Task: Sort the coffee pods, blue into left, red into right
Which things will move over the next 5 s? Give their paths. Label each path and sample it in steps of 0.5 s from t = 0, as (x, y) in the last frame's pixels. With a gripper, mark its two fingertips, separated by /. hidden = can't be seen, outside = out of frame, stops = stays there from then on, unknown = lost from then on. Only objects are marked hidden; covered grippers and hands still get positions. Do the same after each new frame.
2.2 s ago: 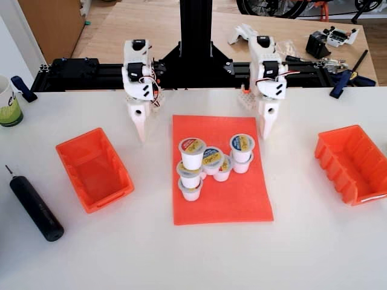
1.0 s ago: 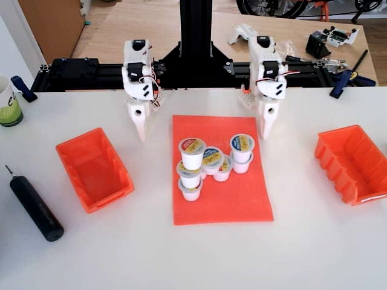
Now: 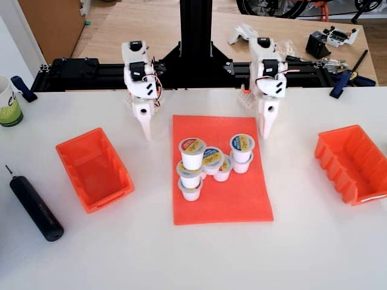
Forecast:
red-lidded coffee pod: (192, 153) (191, 154) (190, 155) (190, 155) (190, 155) (190, 155) (181, 160) (153, 192) (126, 226) (129, 224) (129, 224)
red-lidded coffee pod: (190, 173) (190, 175) (189, 176) (189, 176) (189, 176) (189, 176) (186, 179) (163, 190) (136, 202) stops
blue-lidded coffee pod: (211, 160) (210, 161) (210, 162) (210, 162) (210, 162) (210, 162) (210, 164) (212, 176) (215, 188) stops
left gripper: (149, 141)/(149, 138) (148, 129)/(148, 126) (147, 118)/(148, 116) (148, 115)/(150, 113) (149, 114)/(151, 111) (149, 114)/(151, 111) (149, 113)/(151, 111) (149, 113)/(151, 111) (152, 119)/(160, 111) (167, 131)/(185, 112) (192, 140)/(212, 117)
right gripper: (265, 139)/(263, 137) (249, 127)/(237, 115) (233, 121)/(211, 101) (218, 141)/(189, 120) (209, 154)/(178, 133) (203, 162)/(173, 142) (198, 163)/(175, 147) (197, 162)/(175, 148) (216, 156)/(190, 139) (250, 141)/(223, 124) (268, 126)/(241, 112)

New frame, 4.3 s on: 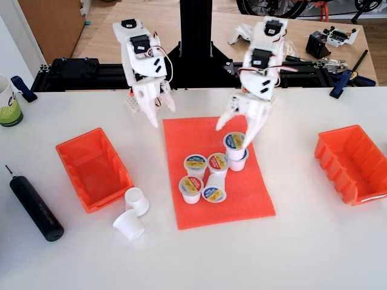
blue-lidded coffee pod: (236, 146) (236, 146) (236, 146) (236, 146) (236, 146) (236, 146) (237, 146) (241, 147) (234, 143) (193, 135) (128, 138)
left gripper: (157, 127)/(174, 111) (182, 136)/(201, 115) (207, 145)/(228, 120) (227, 154)/(250, 125) (231, 157)/(253, 129) (234, 159)/(255, 134) (236, 158)/(254, 139) (236, 159)/(252, 142) (228, 155)/(244, 138) (183, 145)/(202, 130) (114, 143)/(138, 133)
right gripper: (243, 147)/(216, 129) (261, 132)/(234, 117) (278, 117)/(251, 105) (292, 105)/(265, 95) (291, 105)/(264, 95) (290, 106)/(263, 95) (288, 106)/(261, 96) (287, 108)/(260, 97) (287, 109)/(261, 98) (285, 110)/(259, 99) (278, 112)/(253, 100)

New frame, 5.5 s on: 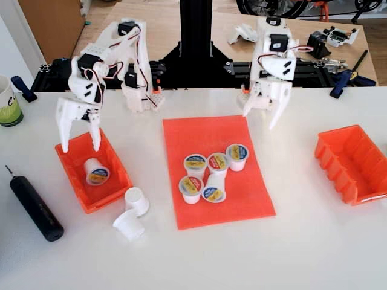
blue-lidded coffee pod: (196, 167) (196, 167) (196, 167) (196, 167) (195, 167) (194, 166) (173, 160) (124, 148) (98, 149) (94, 154) (94, 154)
left gripper: (65, 152)/(97, 150) (105, 141)/(134, 133) (138, 154)/(163, 141) (170, 167)/(193, 150) (189, 175)/(209, 155) (187, 173)/(206, 156) (165, 166)/(185, 152) (113, 151)/(139, 143) (84, 150)/(116, 143) (104, 163)/(136, 152) (147, 178)/(174, 162)
right gripper: (270, 129)/(244, 115) (260, 141)/(232, 124) (263, 136)/(235, 118) (266, 130)/(238, 113) (267, 126)/(239, 109) (267, 127)/(239, 110) (267, 128)/(239, 111) (266, 131)/(237, 115) (263, 138)/(233, 122) (260, 143)/(230, 126) (260, 145)/(230, 128)

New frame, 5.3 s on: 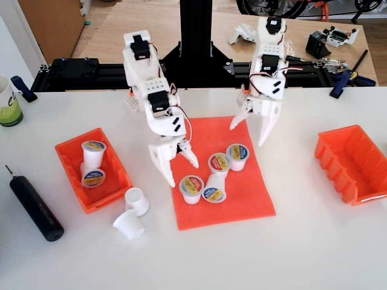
red-lidded coffee pod: (191, 189) (192, 189) (193, 190) (192, 192) (190, 188) (213, 162) (258, 164) (275, 179) (280, 187) stops
left gripper: (174, 187)/(197, 167) (180, 196)/(201, 176) (185, 198)/(206, 182) (188, 202)/(209, 187) (184, 196)/(204, 184) (207, 171)/(229, 157) (253, 161)/(275, 141) (220, 160)/(240, 138) (203, 166)/(223, 143) (186, 155)/(206, 133) (173, 132)/(194, 114)
right gripper: (259, 146)/(230, 129) (260, 143)/(230, 127) (260, 143)/(230, 126) (260, 143)/(230, 126) (260, 143)/(230, 126) (266, 133)/(235, 118) (281, 115)/(253, 101) (269, 129)/(243, 115) (262, 135)/(237, 121) (246, 142)/(219, 126) (235, 155)/(207, 134)

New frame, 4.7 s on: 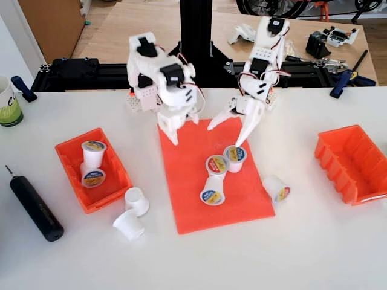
red-lidded coffee pod: (216, 168) (216, 168) (216, 167) (215, 166) (213, 166) (258, 127) (343, 120) (343, 138) (343, 152) stops
left gripper: (176, 144)/(197, 123) (171, 124)/(193, 109) (171, 123)/(192, 110) (172, 128)/(192, 115) (173, 132)/(192, 120) (174, 135)/(192, 123) (176, 141)/(193, 129) (177, 142)/(194, 130) (178, 142)/(195, 130) (178, 139)/(195, 127) (177, 137)/(195, 125)
right gripper: (236, 146)/(208, 129) (233, 160)/(206, 137) (230, 166)/(205, 144) (227, 170)/(204, 151) (223, 173)/(204, 158) (269, 132)/(244, 118) (358, 120)/(325, 114) (321, 156)/(282, 142) (290, 182)/(252, 160) (281, 167)/(270, 142) (281, 170)/(264, 154)

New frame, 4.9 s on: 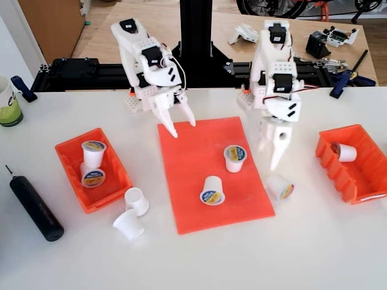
red-lidded coffee pod: (281, 187) (281, 187) (281, 187) (279, 187) (279, 189) (284, 189) (305, 183) (327, 178) (345, 173) stops
red-lidded coffee pod: (343, 152) (343, 152) (343, 152) (343, 152) (343, 152) (342, 152) (337, 153) (332, 154) (328, 154) stops
orange plastic bin: (357, 164) (357, 164) (357, 164) (357, 164) (357, 164) (356, 164) (352, 164) (348, 164) stops
left gripper: (176, 137)/(194, 126) (179, 134)/(198, 123) (184, 130)/(201, 118) (186, 129)/(201, 117) (184, 126)/(200, 114) (183, 123)/(199, 111) (185, 125)/(200, 113) (186, 127)/(201, 115) (193, 133)/(209, 120) (221, 151)/(237, 134) (229, 160)/(245, 141)
right gripper: (272, 169)/(260, 150) (315, 172)/(280, 173) (298, 172)/(268, 178) (294, 183)/(264, 182) (291, 184)/(266, 188) (291, 181)/(270, 187) (307, 160)/(276, 164) (322, 139)/(283, 140) (324, 123)/(282, 119) (283, 125)/(257, 109) (281, 124)/(255, 108)

